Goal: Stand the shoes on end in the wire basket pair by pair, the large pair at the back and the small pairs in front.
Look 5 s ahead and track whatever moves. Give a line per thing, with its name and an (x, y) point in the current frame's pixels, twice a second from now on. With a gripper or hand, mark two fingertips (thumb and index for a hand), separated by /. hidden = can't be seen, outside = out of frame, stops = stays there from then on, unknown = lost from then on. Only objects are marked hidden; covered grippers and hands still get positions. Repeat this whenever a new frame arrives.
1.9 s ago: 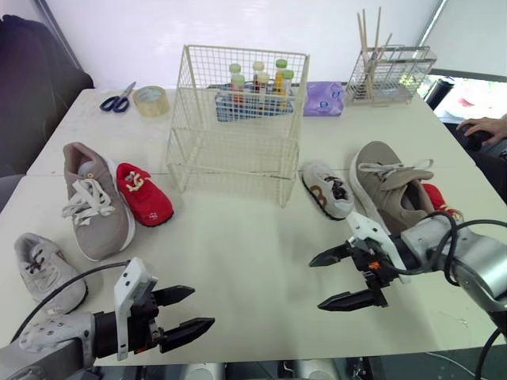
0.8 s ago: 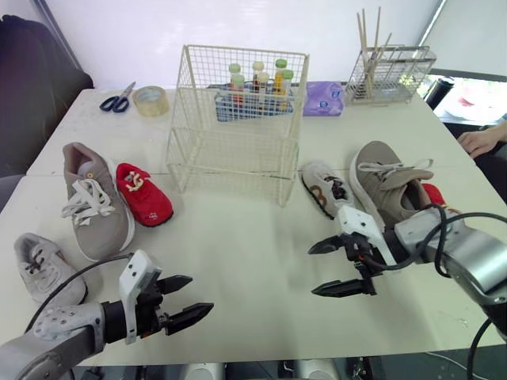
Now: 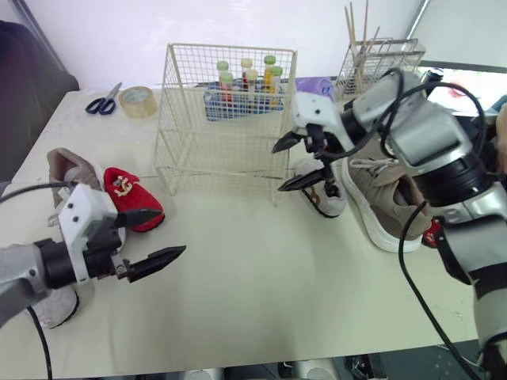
white wire basket: (226, 124) (228, 124) (228, 136) (228, 148) (226, 156) (223, 158) (220, 161) (221, 160) (222, 160) (232, 159) (237, 160)
large grey sneaker: (384, 194) (386, 195) (385, 194) (383, 194) (383, 193) (383, 193) (383, 193) (384, 193) (385, 193) (393, 197) (396, 199)
large grey sneaker: (84, 209) (86, 207) (85, 208) (83, 209) (83, 210) (83, 209) (84, 209) (85, 209) (86, 208) (97, 204) (102, 201)
small white shoe: (320, 188) (322, 188) (320, 188) (319, 188) (319, 188) (319, 188) (319, 188) (320, 188) (321, 188) (327, 190) (331, 191)
small red shoe: (133, 199) (135, 199) (133, 199) (132, 200) (132, 200) (132, 200) (133, 199) (134, 199) (135, 199) (143, 196) (148, 195)
left gripper: (162, 212)/(187, 247) (170, 222)/(194, 253) (173, 221)/(196, 254) (176, 220)/(198, 256) (178, 220)/(199, 257) (180, 221)/(200, 258) (182, 222)/(201, 259) (182, 223)/(198, 260) (182, 223)/(196, 260) (252, 230)/(270, 276) (270, 253)/(291, 301)
right gripper: (271, 152)/(277, 189) (265, 167)/(269, 196) (270, 185)/(272, 206) (276, 202)/(276, 216) (279, 215)/(277, 224) (276, 220)/(275, 229) (274, 225)/(273, 234) (289, 216)/(290, 239) (304, 207)/(308, 244) (412, 185)/(387, 200) (451, 221)/(413, 232)
hand on the right: outside (502, 185)/(492, 184) (499, 184)/(488, 183) (495, 183)/(485, 182) (493, 182)/(483, 182) (494, 183)/(484, 183) (494, 184)/(486, 184) outside outside (505, 190)/(499, 192) (505, 193)/(504, 197)

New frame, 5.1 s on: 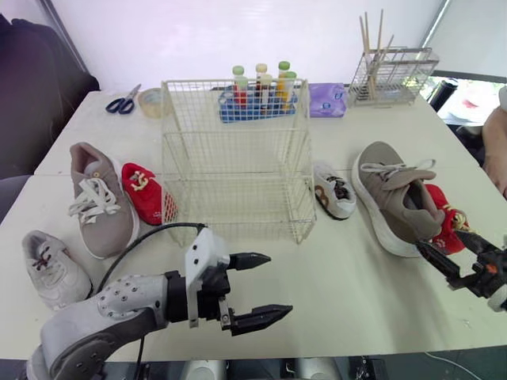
white wire basket: (238, 160) (238, 160) (232, 162) (228, 161) (226, 159) (224, 158) (217, 157) stops
large grey sneaker: (397, 199) (397, 199) (385, 193) (398, 171) (419, 95) (327, 148) (266, 189) (249, 250) (249, 265) (250, 266) (252, 268)
large grey sneaker: (103, 201) (103, 201) (97, 204) (94, 206) (93, 207) (91, 207) (81, 210) (75, 212) stops
small white shoe: (331, 191) (331, 191) (325, 190) (323, 188) (325, 188) (323, 187) (319, 185) stops
small red shoe: (148, 195) (148, 195) (142, 197) (139, 198) (137, 198) (136, 198) (127, 200) stops
left gripper: (272, 259)/(293, 307) (266, 253)/(286, 300) (261, 254)/(280, 299) (253, 250)/(269, 294) (243, 245)/(256, 287) (220, 241)/(234, 277) (161, 268)/(173, 304) (150, 225)/(150, 274) (174, 223)/(170, 265) (203, 237)/(198, 266) (231, 250)/(226, 268)
right gripper: (455, 231)/(416, 242) (440, 226)/(398, 230) (426, 217)/(399, 217) (444, 185)/(425, 186) (489, 91)/(475, 97) (449, 80)/(422, 122) (349, 122)/(365, 144) (323, 173)/(360, 185) (316, 164)/(359, 193) (310, 141)/(356, 191) (303, 118)/(353, 188)
hand on the right: (505, 193)/(505, 198) (505, 193)/(505, 198) (496, 193)/(489, 194) (499, 186)/(490, 188) (505, 186)/(497, 187) (503, 184)/(494, 186) (494, 179)/(485, 179) outside outside outside (490, 176)/(480, 176)

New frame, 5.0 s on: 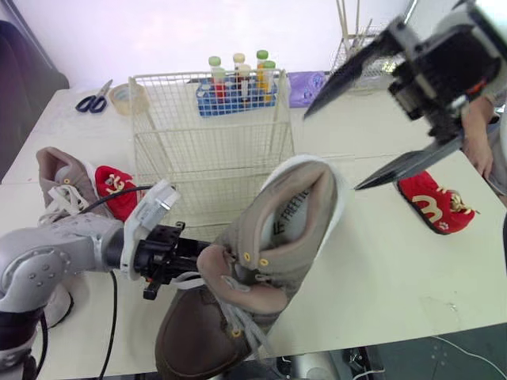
large grey sneaker: (252, 268) (263, 166) (280, 192) (279, 183) (278, 173) (277, 167) (276, 163) (276, 158) (304, 54) (298, 20) (269, 34)
large grey sneaker: (76, 210) (85, 206) (86, 204) (86, 204) (86, 204) (86, 204) (86, 204) (86, 204) (83, 206) (79, 208) (76, 210)
small red shoe: (124, 199) (132, 196) (134, 196) (134, 196) (134, 196) (134, 196) (134, 196) (134, 196) (131, 197) (128, 198) (124, 200)
left gripper: (231, 250)/(226, 268) (234, 192)/(242, 204) (250, 205)/(252, 223) (247, 199)/(250, 217) (245, 192)/(248, 210) (243, 189)/(248, 209) (242, 187)/(250, 208) (242, 184)/(251, 208) (199, 179)/(214, 209) (170, 173)/(194, 205) (152, 166)/(184, 198)
right gripper: (303, 118)/(353, 188) (371, 91)/(367, 87) (331, 131)/(326, 123) (322, 150)/(314, 157) (312, 170)/(302, 190) (305, 174)/(294, 189) (297, 174)/(288, 179) (290, 174)/(281, 169) (344, 50)/(335, 48) (337, 7)/(328, 13) (290, 19)/(280, 34)

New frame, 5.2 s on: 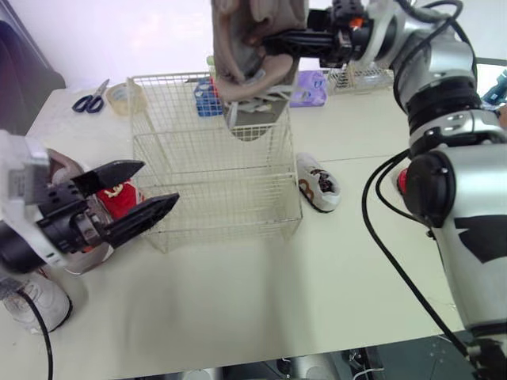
white wire basket: (215, 158) (217, 157) (219, 158) (219, 158) (219, 159) (208, 162) (211, 161) (216, 160) (222, 159) stops
large grey sneaker: (257, 40) (259, 49) (253, 75) (253, 80) (253, 85) (247, 88) (251, 87) (257, 85) (265, 85) stops
large grey sneaker: (74, 211) (76, 210) (74, 211) (74, 211) (74, 211) (66, 218) (69, 215) (73, 212) (80, 209) (79, 195) (56, 167)
small red shoe: (123, 200) (124, 200) (123, 200) (123, 200) (123, 200) (115, 206) (117, 203) (120, 200) (127, 197) (135, 197) (139, 199)
left gripper: (145, 163)/(180, 195) (145, 171)/(178, 200) (149, 170)/(181, 198) (148, 169)/(180, 196) (147, 169)/(180, 195) (32, 144)/(69, 153) (33, 185)/(49, 186) (56, 210)/(65, 207) (61, 216)/(71, 212) (62, 204)/(72, 202) (34, 180)/(48, 180)
right gripper: (271, 24)/(261, 43) (272, 37)/(263, 54) (265, 69)/(257, 87) (274, 61)/(266, 87) (284, 52)/(276, 87) (412, 0)/(416, 0) (295, 100)/(314, 153) (259, 158)/(282, 216) (274, 169)/(298, 228) (287, 165)/(311, 225) (291, 133)/(309, 195)
hand on the right: outside outside (469, 140)/(452, 127) outside outside (441, 109)/(429, 102) outside outside outside outside outside

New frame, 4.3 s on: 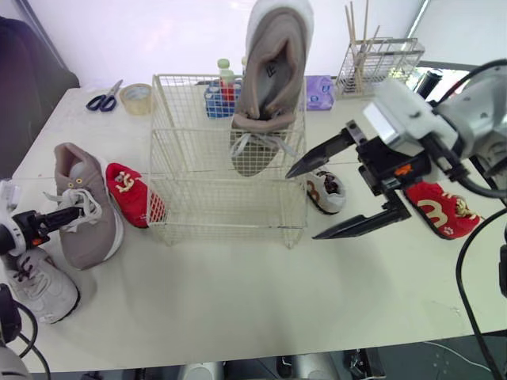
large grey sneaker: (88, 206) (65, 178) (43, 150) (55, 38) (151, 12) (197, 28) (199, 44) (200, 64) (207, 90) (215, 94) (216, 95)
small red shoe: (134, 196) (138, 198) (142, 201) (148, 199) (149, 199) (148, 199) (150, 198) stops
left gripper: (73, 214)/(82, 211) (45, 190)/(58, 189) (17, 166)/(33, 167) (6, 38)/(26, 32) (105, 5)/(126, 0) (157, 27)/(179, 20) (160, 44)/(184, 50) (156, 63)/(179, 78) (151, 88)/(170, 104) (124, 105)/(145, 112) (148, 177)/(174, 201)
right gripper: (285, 177)/(312, 237) (290, 146)/(310, 207) (294, 114)/(308, 176) (338, 55)/(345, 116) (343, 57)/(343, 117) (350, 63)/(343, 121) (350, 70)/(342, 125) (347, 73)/(340, 126) (345, 72)/(338, 123) (346, 85)/(338, 131) (361, 135)/(348, 162)

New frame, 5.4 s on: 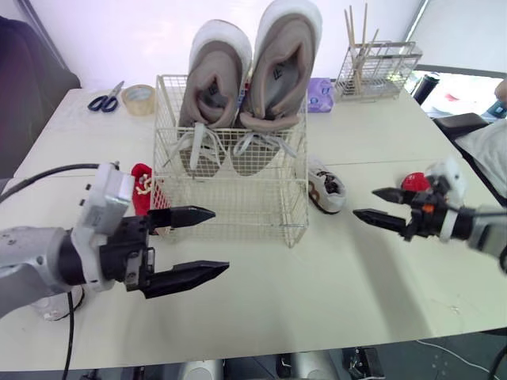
white wire basket: (231, 159) (228, 160) (227, 160) (221, 160) (215, 160) (220, 159) (220, 158) (220, 157) (219, 157) (224, 157) (230, 158)
large grey sneaker: (276, 86) (274, 86) (273, 86) (266, 86) (259, 85) (266, 85) (266, 85) (268, 84) (269, 84) (274, 84) (280, 86)
large grey sneaker: (213, 97) (211, 98) (209, 98) (202, 98) (195, 97) (199, 95) (199, 95) (199, 94) (199, 93) (205, 93) (212, 95)
small white shoe: (324, 186) (322, 186) (319, 181) (356, 118) (393, 55) (322, 140) (292, 201) (283, 213) (276, 215) (269, 203) (257, 175)
small red shoe: (152, 199) (151, 200) (149, 200) (143, 203) (137, 205) (142, 203) (143, 202) (142, 201) (142, 201) (146, 199) (151, 198)
left gripper: (216, 215)/(230, 264) (203, 209)/(215, 257) (192, 228)/(207, 273) (193, 207)/(206, 248) (195, 187)/(206, 223) (174, 183)/(182, 221) (203, 186)/(202, 229) (241, 196)/(238, 238) (259, 206)/(261, 238) (250, 206)/(263, 220) (241, 193)/(257, 198)
right gripper: (372, 192)/(353, 211) (358, 200)/(331, 212) (334, 188)/(308, 194) (370, 123)/(337, 141) (405, 57)/(367, 89) (344, 110)/(360, 140) (305, 161)/(350, 181) (288, 174)/(334, 188) (274, 177)/(321, 191) (306, 125)/(334, 161) (321, 104)/(320, 122)

